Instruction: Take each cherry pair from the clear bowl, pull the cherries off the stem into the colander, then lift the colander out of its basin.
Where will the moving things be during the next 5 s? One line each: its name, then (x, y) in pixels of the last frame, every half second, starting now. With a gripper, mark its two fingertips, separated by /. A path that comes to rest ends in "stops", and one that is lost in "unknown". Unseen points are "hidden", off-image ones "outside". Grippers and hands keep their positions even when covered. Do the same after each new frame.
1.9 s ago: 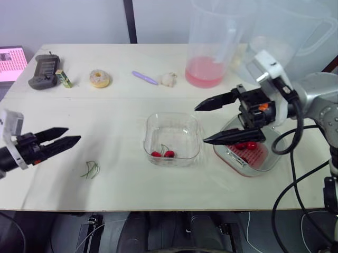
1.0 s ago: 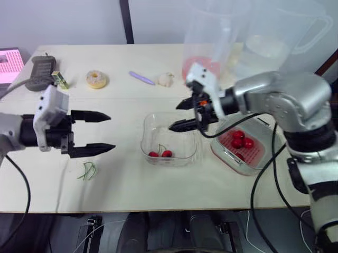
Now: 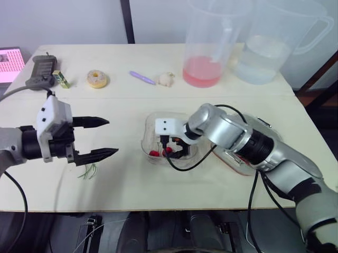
red cherry: (167, 152) (166, 150) (165, 149) (162, 149) (165, 134) (170, 105) (175, 79) (174, 75) (172, 76) (170, 78) (171, 88)
red cherry: (154, 154) (154, 154) (154, 154) (154, 154) (154, 142) (157, 111) (159, 83) (158, 81) (156, 80) (152, 80) (153, 89)
green forked cherry stem: (161, 147) (159, 145) (157, 145) (155, 145) (157, 131) (164, 97) (169, 65) (167, 61) (167, 61) (165, 63) (166, 72)
left gripper: (110, 122)/(119, 150) (109, 122)/(119, 147) (109, 121)/(119, 147) (109, 123)/(119, 148) (112, 119)/(123, 143) (127, 87)/(139, 105) (147, 58)/(160, 72) (165, 45)/(178, 56) (171, 48)/(178, 54) (174, 52)/(176, 54) (176, 62)/(178, 65)
right gripper: (166, 140)/(166, 156) (166, 144)/(166, 153) (165, 145)/(166, 152) (162, 145)/(162, 153) (165, 131)/(165, 138) (172, 101)/(170, 110) (177, 73)/(173, 84) (177, 67)/(171, 81) (184, 60)/(170, 84) (192, 61)/(173, 88) (189, 80)/(176, 94)

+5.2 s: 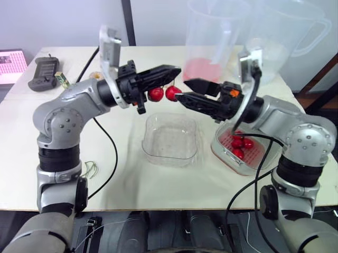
red cherry: (173, 93) (174, 96) (175, 97) (178, 115) (206, 129) (238, 133) (234, 135) (230, 137) stops
red cherry: (155, 94) (157, 98) (157, 98) (156, 101) (157, 104) (159, 104) (163, 103) (167, 103) (169, 103) (173, 113) (203, 138)
green forked cherry stem: (169, 77) (171, 81) (171, 82) (170, 86) (170, 89) (172, 90) (176, 89) (181, 89) (183, 89) (183, 90) (180, 92)
left gripper: (179, 67)/(181, 70) (181, 72)/(183, 74) (181, 73)/(183, 75) (180, 76)/(182, 78) (180, 80)/(182, 82) (182, 81)/(184, 83) (187, 81)/(189, 83) (192, 80)/(194, 83) stops
right gripper: (183, 82)/(174, 95) (172, 90)/(166, 98) (173, 91)/(167, 98) (176, 109)/(171, 117) (204, 124)/(199, 132) (232, 126)/(228, 134) (206, 114)/(200, 123) (180, 101)/(171, 112) (166, 100)/(161, 106) (170, 108)/(166, 115) (201, 133)/(197, 140)

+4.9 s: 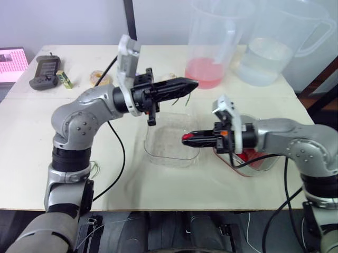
red cherry: (188, 139) (264, 131) (255, 157) (255, 159) (254, 160) (253, 160) (253, 160) (253, 160) (253, 160) (255, 161) (256, 162)
green forked cherry stem: (183, 91) (168, 93) (157, 96) (100, 153) (84, 172) (82, 174) (82, 174) (82, 174) (82, 174) (85, 173) (87, 172)
left gripper: (196, 81)/(199, 83) (180, 84)/(182, 87) (168, 89)/(171, 91) (110, 142)/(112, 144) (91, 162)/(93, 163) (56, 153)/(68, 154) (104, 123)/(108, 137) (153, 99)/(148, 122) (171, 91)/(164, 112) (158, 97)/(155, 118) (151, 99)/(151, 121)
right gripper: (186, 134)/(182, 142) (261, 127)/(257, 134) (262, 114)/(258, 137) (210, 102)/(215, 127) (199, 100)/(206, 126) (199, 102)/(205, 128) (231, 119)/(226, 141) (267, 141)/(250, 158) (297, 166)/(271, 179) (269, 155)/(249, 168) (250, 149)/(233, 164)

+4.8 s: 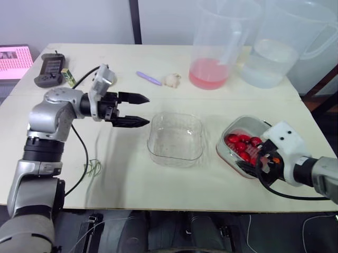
red cherry: (233, 139) (233, 139) (234, 137) (237, 131) (242, 124) (241, 125) (240, 125) (238, 125) (241, 99) (215, 95) (188, 99)
red cherry: (256, 162) (256, 162) (256, 160) (261, 153) (266, 147) (265, 148) (264, 148) (263, 148) (267, 120) (237, 111) (205, 109)
pale green colander: (253, 146) (253, 146) (254, 144) (258, 138) (262, 130) (262, 131) (260, 131) (259, 130) (262, 99) (234, 92) (204, 94)
left gripper: (150, 101)/(150, 122) (153, 98)/(154, 120) (157, 98)/(158, 120) (159, 99)/(160, 121) (161, 97)/(161, 120) (161, 96)/(162, 120) (161, 96)/(162, 121) (161, 97)/(162, 121) (153, 99)/(156, 122) (138, 104)/(145, 128) (124, 108)/(136, 132)
right gripper: (252, 149)/(236, 162) (247, 149)/(229, 167) (240, 154)/(230, 163) (241, 151)/(236, 156) (246, 146)/(242, 151) (246, 147)/(242, 152) (245, 148)/(241, 152) (245, 148)/(240, 153) (250, 120)/(245, 127) (227, 110)/(224, 116) (203, 108)/(200, 113)

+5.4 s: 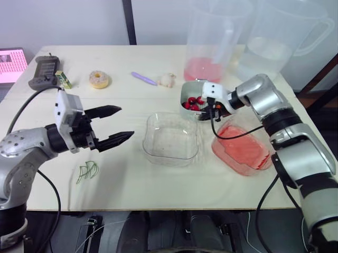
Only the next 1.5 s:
left gripper: (122, 109)/(135, 132) (122, 103)/(136, 124) (114, 98)/(128, 116) (97, 119)/(109, 133)
right gripper: (200, 112)/(198, 118) (223, 91)/(217, 109) (287, 86)/(270, 104) (317, 110)/(297, 126)

